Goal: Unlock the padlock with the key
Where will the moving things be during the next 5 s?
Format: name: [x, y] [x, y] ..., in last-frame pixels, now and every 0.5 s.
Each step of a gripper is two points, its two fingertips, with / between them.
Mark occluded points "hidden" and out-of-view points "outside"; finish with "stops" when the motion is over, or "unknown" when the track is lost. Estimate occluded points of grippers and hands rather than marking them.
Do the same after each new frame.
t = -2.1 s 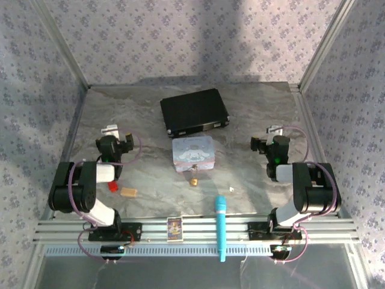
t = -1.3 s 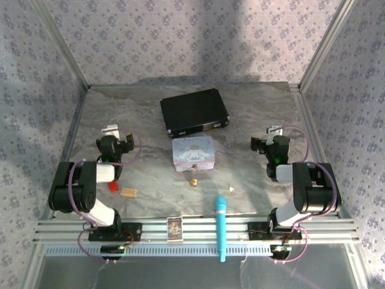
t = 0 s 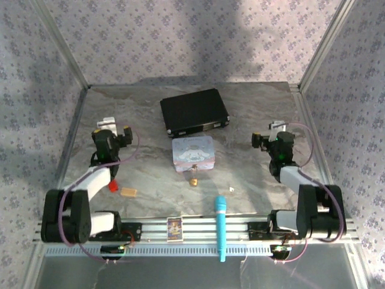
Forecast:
robot's left gripper: [103, 131]/[125, 128] [115, 132]/[130, 121] [156, 149]/[174, 142] [164, 156]/[181, 149] [164, 157]/[181, 149] [161, 157]/[179, 149] [170, 153]/[184, 148] [180, 147]/[189, 141] [183, 148]/[188, 143] [186, 149]/[188, 147] [184, 147]/[184, 147]
robot's right gripper: [257, 134]/[278, 134] [257, 135]/[276, 141] [235, 169]/[248, 171] [230, 183]/[237, 184] [230, 189]/[236, 190] [234, 190]/[234, 190] [236, 178]/[236, 178] [215, 154]/[215, 154] [200, 149]/[201, 149] [192, 149]/[192, 149] [188, 148]/[201, 150]

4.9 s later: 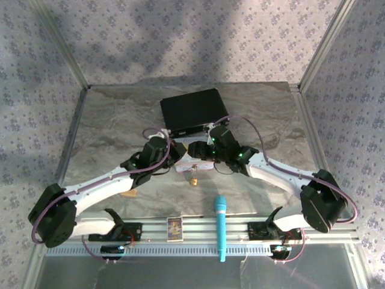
small silver key: hidden [192, 144] [191, 143] [191, 143] [192, 143] [193, 142] [193, 142] [194, 143] [201, 150] [214, 160] [216, 162]
robot's left gripper: [185, 148]/[186, 148] [187, 140]/[188, 140] [191, 142]/[191, 142] [191, 142]/[191, 142] [192, 142]/[192, 142] [192, 142]/[192, 142] [192, 141]/[192, 142] [187, 137]/[192, 140] [167, 137]/[179, 135] [181, 167]/[191, 166] [186, 173]/[195, 173]
robot's right gripper: [188, 149]/[197, 151] [194, 143]/[202, 140] [191, 146]/[192, 144] [192, 146]/[193, 146] [193, 146]/[194, 145] [194, 145]/[194, 145] [193, 145]/[193, 144] [194, 146]/[194, 146] [204, 151]/[204, 151] [216, 159]/[216, 159] [218, 163]/[218, 163]

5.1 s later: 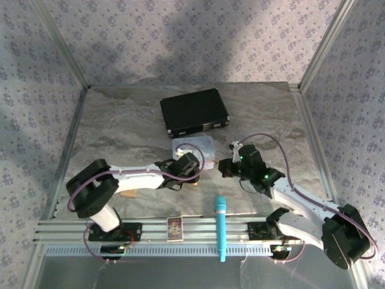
small silver key: [216, 162] [216, 163] [217, 164] [217, 166] [216, 170] [212, 177] [210, 173] [209, 172] [209, 171] stops
brass padlock: [194, 179] hidden hidden hidden hidden hidden [202, 167] stops
blue and pink tin box: [194, 154] [194, 154] [194, 154] [194, 154] [193, 154] [190, 151] [194, 146] stops
robot's left gripper: [186, 174]/[196, 174] [192, 176]/[200, 176] [190, 178]/[200, 177] [198, 177]/[202, 176] [196, 175]/[198, 174] [195, 170]/[196, 169] [201, 165]/[202, 164] [203, 163]/[204, 162] stops
robot's right gripper: [218, 164]/[219, 164] [219, 166]/[219, 166] [219, 166]/[219, 166] [220, 168]/[220, 168] [218, 172]/[219, 172] [212, 177]/[213, 177] [212, 174]/[212, 174] [212, 174]/[212, 174] [211, 172]/[212, 172] stops

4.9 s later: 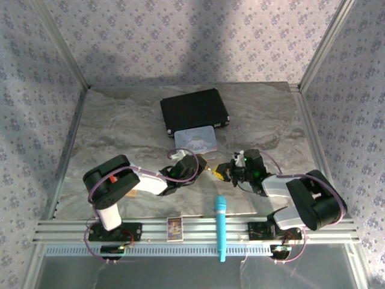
small silver key: [209, 169] [208, 168] [208, 167] [207, 167] [207, 167] [206, 167] [205, 164] stops
robot's right gripper: [213, 171]/[213, 171] [212, 170]/[212, 170] [210, 168]/[210, 168] [209, 169]/[209, 169] [209, 169]/[209, 169] [209, 168]/[209, 168] [208, 167]/[208, 167] [206, 165]/[206, 166] [206, 164]/[206, 164] stops

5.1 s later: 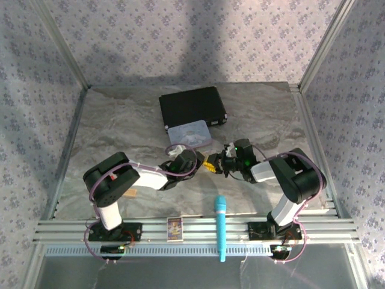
small silver key: [203, 162] [208, 164] [207, 166] [205, 166] [204, 166] [204, 166] [205, 166] [206, 166] [208, 167] stops
blue and pink tin box: [190, 138] [195, 140] [196, 141] [195, 141] [194, 141] [193, 141] [194, 141] [195, 141] [197, 141] stops
robot's right gripper: [204, 162]/[205, 165] [213, 168]/[221, 171] [211, 169]/[219, 164] [205, 168]/[210, 164] [204, 169]/[208, 165] [206, 166]/[208, 165] [207, 166]/[209, 165] [209, 167]/[213, 165] [211, 168]/[218, 166] [212, 168]/[221, 166] [217, 163]/[229, 164]

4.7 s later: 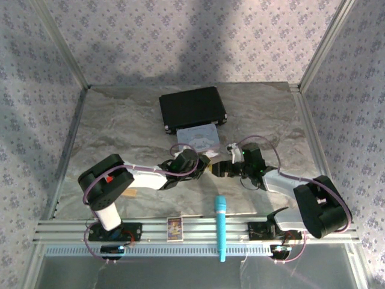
small silver key: [209, 168] [208, 170] [200, 175] [195, 177] hidden hidden hidden hidden hidden hidden hidden
blue and pink tin box: [199, 141] [197, 144] [193, 145] [188, 144] [185, 143] stops
robot's left gripper: [207, 163]/[208, 161] [205, 165]/[207, 164] [197, 170]/[199, 168] [190, 171]/[192, 171] [182, 170]/[185, 170] [177, 171]/[181, 171] [175, 175]/[181, 176] [178, 174]/[180, 175] [176, 172]/[180, 174] [172, 165]/[181, 167] [176, 166]/[184, 169]
robot's right gripper: [212, 168]/[222, 167] [221, 161]/[232, 163] [220, 155]/[233, 155] [205, 144]/[220, 144] [203, 142]/[216, 142] stops

